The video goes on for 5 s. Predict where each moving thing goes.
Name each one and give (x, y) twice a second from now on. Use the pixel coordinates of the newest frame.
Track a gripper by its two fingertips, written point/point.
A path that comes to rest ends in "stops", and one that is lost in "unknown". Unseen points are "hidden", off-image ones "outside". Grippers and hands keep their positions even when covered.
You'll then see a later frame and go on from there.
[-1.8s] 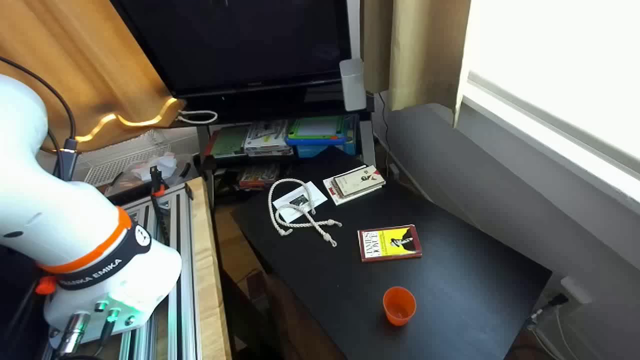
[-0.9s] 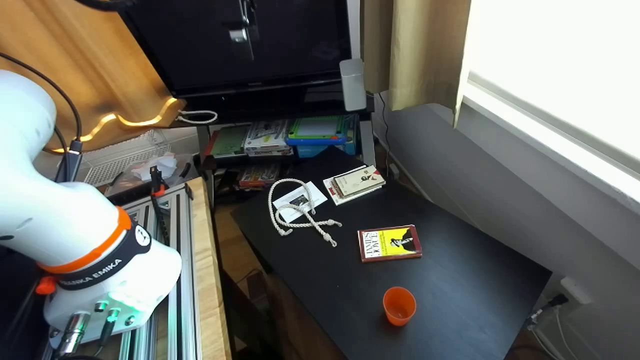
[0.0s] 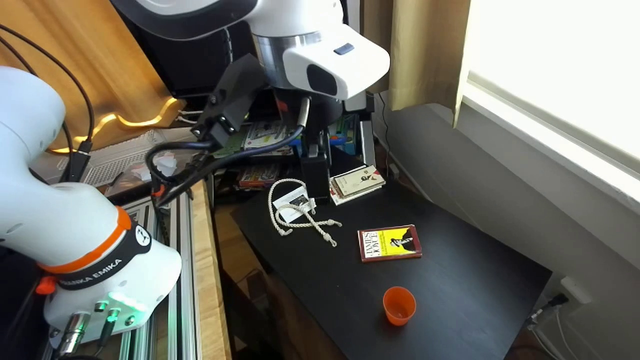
gripper: (325, 202)/(322, 162) (328, 201)/(326, 161) (353, 225)/(356, 184) (365, 263)/(370, 221) (371, 274)/(375, 231) (375, 276)/(377, 233) (382, 289)/(380, 246) (383, 311)/(380, 267) (390, 339)/(388, 294) (397, 347)/(395, 303) (399, 342)/(396, 301)

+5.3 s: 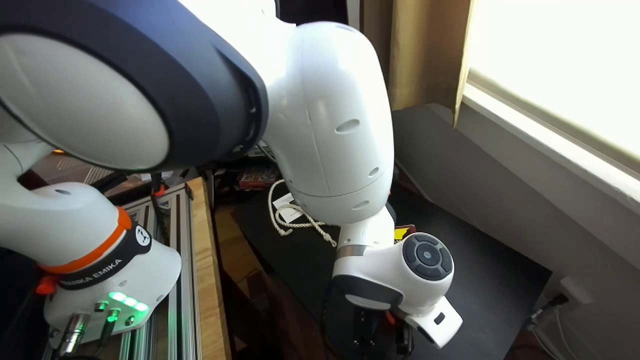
orange plastic cup: (399, 306) (399, 306) (403, 304) (412, 280) (411, 236) (410, 219) (411, 216) (414, 206) (410, 206) (404, 208) (399, 209)
gripper: (401, 341)/(398, 301) (402, 330)/(401, 309) (407, 319)/(406, 317) (419, 298)/(419, 296) (417, 237)/(416, 236) (415, 228)/(414, 227) (420, 222)/(419, 221) (425, 208)/(424, 207) (420, 211)/(419, 210) (413, 213)/(412, 212) (404, 217)/(403, 216)

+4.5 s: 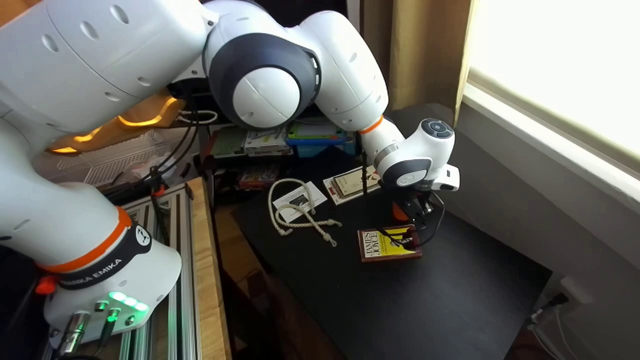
gripper: (412, 213)/(411, 212) (403, 217)/(403, 216) (406, 220)/(399, 212) (425, 214)/(405, 197) (435, 181)/(412, 167) (407, 169)/(385, 155) (408, 170)/(385, 156) (405, 167)/(383, 154) (388, 171)/(368, 158) (383, 174)/(361, 163) (382, 176)/(361, 167)

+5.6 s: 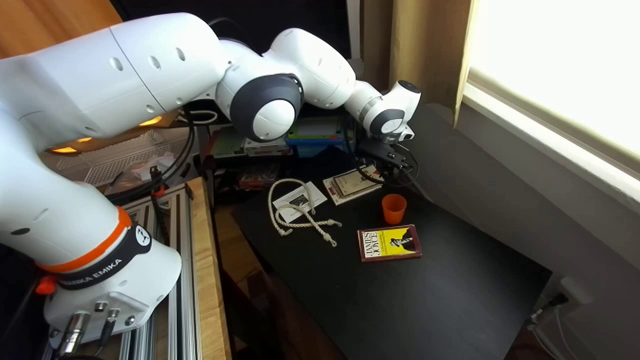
gripper: (380, 176)/(359, 166) (373, 174)/(353, 165) (368, 180)/(358, 175) (364, 180)/(364, 180) (362, 183)/(362, 183) (362, 188)/(362, 188) (361, 189)/(361, 189) (358, 190)/(358, 190) (350, 190)/(350, 190) (352, 191)/(346, 187) (359, 194)/(343, 183)

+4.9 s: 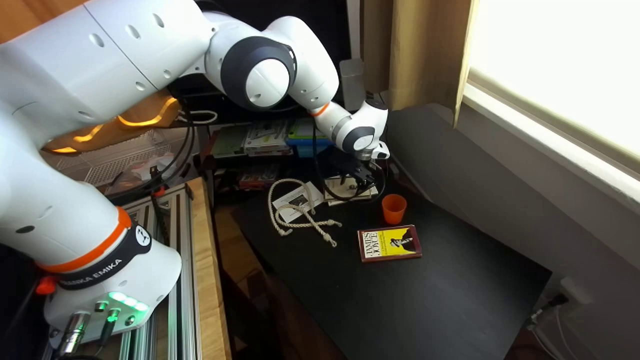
cream paperback book: (349, 188) (349, 188) (349, 188) (348, 189) (347, 189) (347, 189) (345, 189) (341, 189) (333, 190) (329, 192) (335, 188)
gripper: (357, 193)/(344, 184) (360, 195)/(342, 183) (362, 197)/(344, 184) (366, 203)/(351, 187) (370, 198)/(357, 181) (366, 193)/(361, 186) (360, 191)/(360, 191) (355, 201)/(350, 192) (347, 206)/(336, 186) (334, 205)/(324, 185) (328, 206)/(320, 185)

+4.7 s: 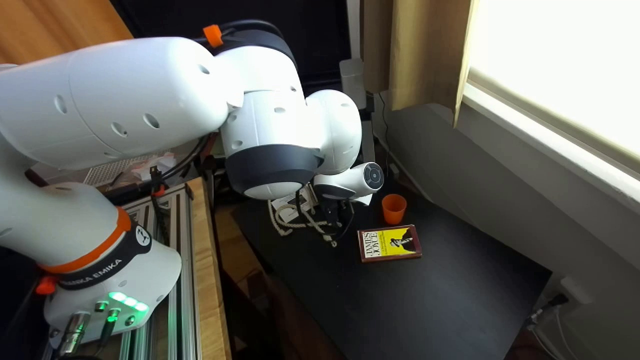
cream paperback book: (329, 192) (338, 186) (344, 185) (345, 186) (344, 187) (343, 187) (343, 187) (343, 187) hidden hidden hidden
gripper: (332, 206)/(322, 185) (326, 206)/(319, 185) (326, 207)/(319, 186) (325, 206)/(319, 185) (320, 206)/(314, 184) (320, 204)/(316, 186) (316, 204)/(314, 195) (314, 202)/(313, 199) (318, 202)/(318, 198) (327, 196)/(325, 193) (332, 192)/(330, 188)

